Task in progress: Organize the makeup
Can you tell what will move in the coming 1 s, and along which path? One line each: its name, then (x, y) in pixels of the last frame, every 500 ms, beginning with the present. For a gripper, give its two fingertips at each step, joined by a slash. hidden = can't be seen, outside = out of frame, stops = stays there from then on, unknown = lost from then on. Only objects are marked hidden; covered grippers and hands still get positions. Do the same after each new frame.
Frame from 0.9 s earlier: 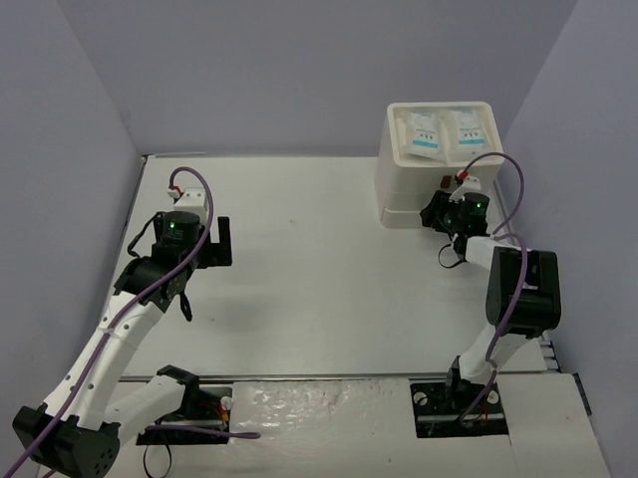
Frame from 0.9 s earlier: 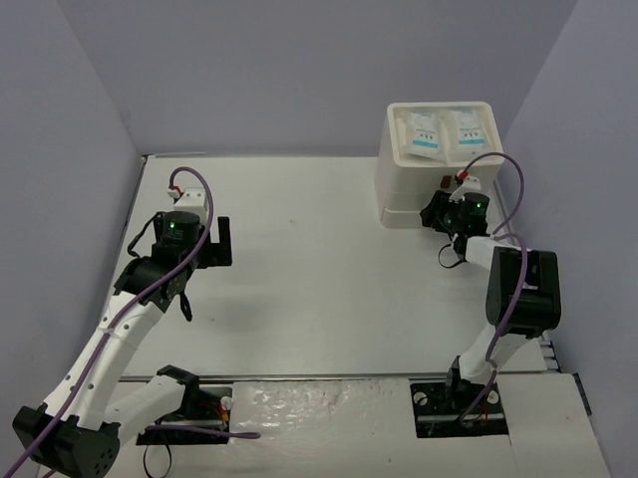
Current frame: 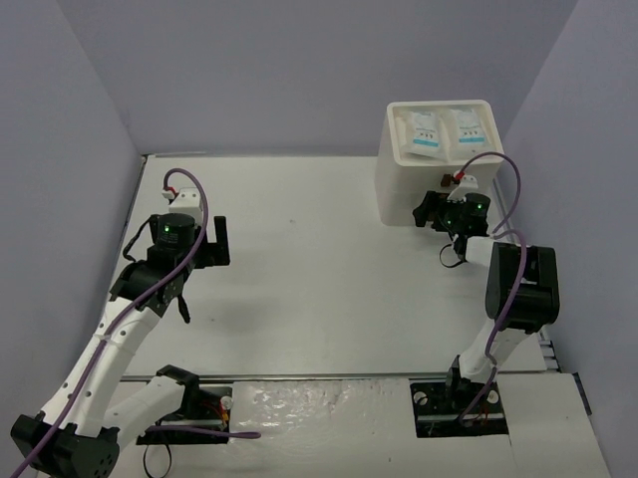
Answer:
robot's left gripper: (181, 245)/(222, 244) (182, 245)/(223, 244) (159, 230)/(205, 227)
robot's right gripper: (414, 212)/(441, 213) (422, 203)/(455, 204) (458, 173)/(499, 183)

